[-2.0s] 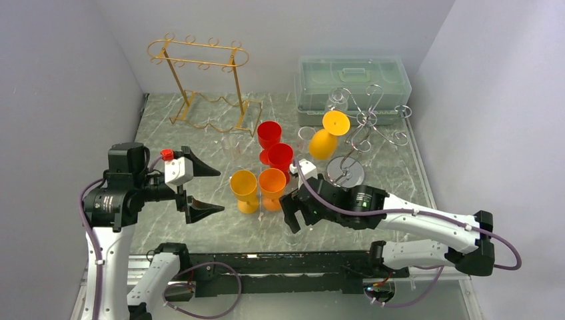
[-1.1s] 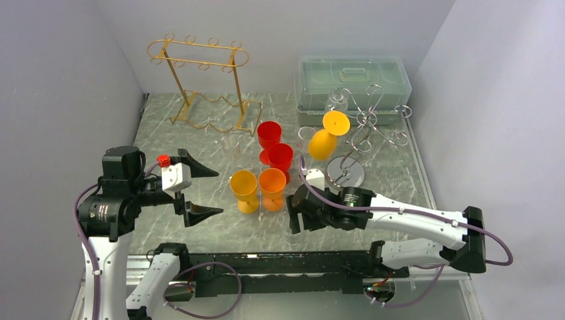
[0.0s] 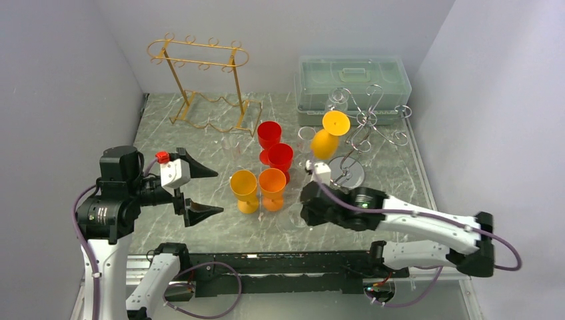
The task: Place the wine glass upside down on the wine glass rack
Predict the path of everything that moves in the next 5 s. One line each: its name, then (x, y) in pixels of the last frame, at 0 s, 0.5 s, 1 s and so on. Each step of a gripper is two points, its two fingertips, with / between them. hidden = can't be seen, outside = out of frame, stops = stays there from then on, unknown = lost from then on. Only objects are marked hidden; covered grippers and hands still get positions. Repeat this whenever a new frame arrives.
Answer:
clear wine glass: (311, 202) (278, 177) (257, 168) (240, 164) (235, 167) (228, 172) (224, 173) (224, 175) (226, 175) (239, 178) (285, 178)
robot's left gripper: (217, 175)/(223, 208) (223, 162)/(228, 187) (225, 159)/(229, 173) (226, 160)/(227, 165) (219, 153)/(219, 153) (214, 150)/(214, 150) (212, 157)/(213, 157) (213, 157)/(213, 158) (213, 158)/(213, 158) (213, 157)/(214, 160) (209, 141)/(217, 171)
robot's right gripper: (303, 213)/(305, 213) (288, 169)/(290, 169) (264, 152)/(266, 152) (252, 154)/(254, 154) (239, 173)/(258, 162) (251, 188)/(271, 168) (221, 199)/(238, 175) (223, 202)/(234, 184) (223, 199)/(235, 177) (220, 192)/(231, 173) (289, 196)/(302, 181)

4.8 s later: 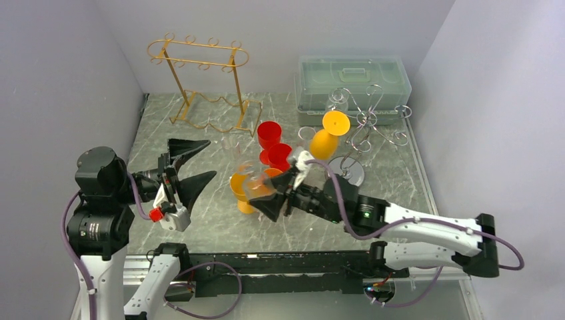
clear wine glass: (255, 183) (322, 172) (342, 168) (362, 164) (370, 160) (373, 158) (369, 155) (359, 146) (356, 148) stops
robot's right gripper: (251, 198)/(263, 181) (313, 191)/(328, 178) (341, 181)/(360, 174) (350, 174)/(372, 168) (358, 169)/(381, 165) (359, 165)/(383, 163) (360, 158)/(384, 159) (349, 151)/(371, 149) (343, 154)/(364, 150) (342, 159)/(363, 153) (346, 164)/(367, 157)

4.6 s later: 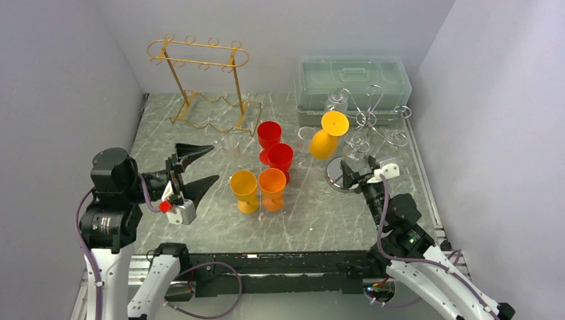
robot's left gripper: (213, 148)/(219, 176) (214, 148)/(219, 176) (214, 148)/(219, 177) (213, 148)/(219, 177) (214, 150)/(219, 178) (212, 151)/(219, 181) (210, 151)/(218, 182) (210, 148)/(218, 180) (259, 107)/(261, 139) (334, 92)/(337, 121) (358, 106)/(362, 121)
robot's right gripper: (343, 160)/(364, 154) (347, 165)/(368, 158) (349, 163)/(370, 159) (345, 170)/(374, 165) (349, 164)/(376, 154) (336, 106)/(361, 103) (358, 92)/(379, 90) (386, 92)/(407, 93) (402, 92)/(419, 95) (404, 102)/(418, 105) (403, 102)/(417, 106)

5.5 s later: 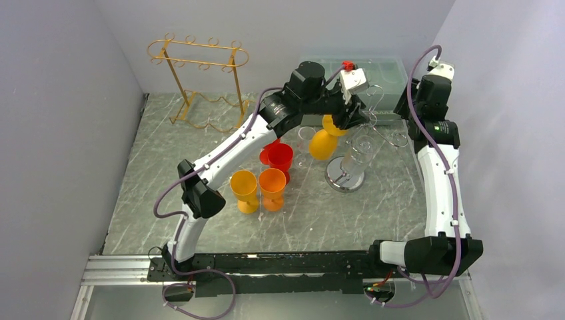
robot's left gripper: (365, 108)/(369, 120) (371, 112)/(373, 119) (375, 110)/(380, 128) (375, 109)/(376, 112) (371, 103)/(374, 114) (366, 104)/(372, 124) (374, 102)/(377, 116) (370, 109)/(371, 115) stops
robot's right gripper: (403, 103)/(416, 107) (403, 103)/(415, 107) (404, 105)/(416, 109) (407, 107)/(415, 110) (405, 106)/(412, 109) (404, 106)/(412, 109) (407, 107)/(411, 109) (407, 109)/(412, 110) (409, 112)/(413, 114) (410, 91)/(420, 95) (398, 100)/(406, 103)

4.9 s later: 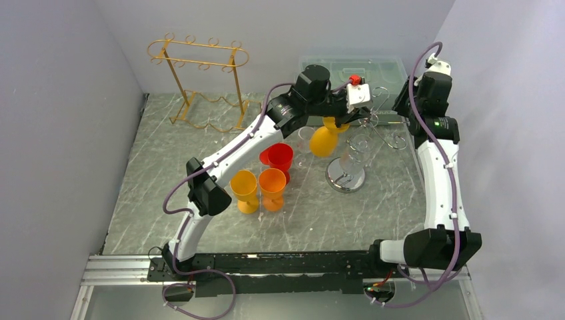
robot's left gripper: (369, 112)/(369, 115) (366, 108)/(368, 119) (371, 106)/(375, 126) (374, 107)/(378, 120) stops
robot's right gripper: (398, 100)/(406, 102) (401, 102)/(409, 105) (401, 102)/(408, 104) (401, 102)/(408, 104) (404, 105)/(405, 105) (407, 109)/(407, 110) (408, 112)/(408, 112) (405, 124)/(405, 124) (410, 110)/(411, 110) (399, 109)/(400, 109) (399, 112)/(399, 113)

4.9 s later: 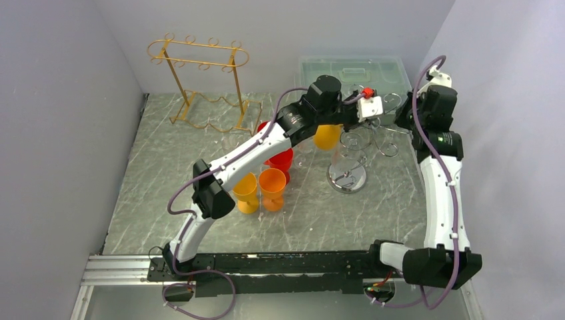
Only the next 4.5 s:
robot's left gripper: (375, 113)/(376, 119) (378, 112)/(379, 118) (380, 112)/(381, 118) (380, 111)/(381, 117) (372, 86)/(378, 113) (373, 88)/(377, 122) (391, 160)/(380, 186) (404, 152)/(398, 168) (401, 150)/(397, 162) (401, 147)/(397, 157)
robot's right gripper: (398, 111)/(399, 112) (399, 117)/(399, 117) (398, 120)/(398, 120) (398, 122)/(398, 122) (393, 111)/(395, 112) (394, 95)/(405, 99) (390, 93)/(401, 97) (392, 95)/(402, 99) (389, 95)/(395, 98) (391, 94)/(394, 97)

